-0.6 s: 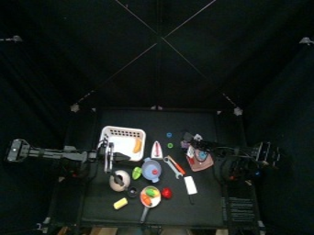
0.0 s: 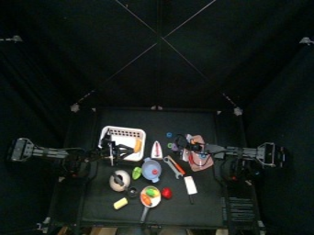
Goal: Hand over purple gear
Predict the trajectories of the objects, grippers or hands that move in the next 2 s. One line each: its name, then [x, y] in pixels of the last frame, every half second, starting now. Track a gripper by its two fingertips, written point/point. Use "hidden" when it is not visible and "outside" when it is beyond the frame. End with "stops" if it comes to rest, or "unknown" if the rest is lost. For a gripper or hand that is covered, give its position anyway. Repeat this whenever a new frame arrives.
purple gear: [175, 146] [165, 147] [160, 147] stops
left gripper: [133, 149]/[133, 151] [146, 146]/[145, 151] [158, 147]/[156, 153] [160, 147]/[158, 153] [160, 148]/[158, 151]
right gripper: [175, 145]/[175, 148] [165, 145]/[165, 149] [160, 146]/[160, 149] stops

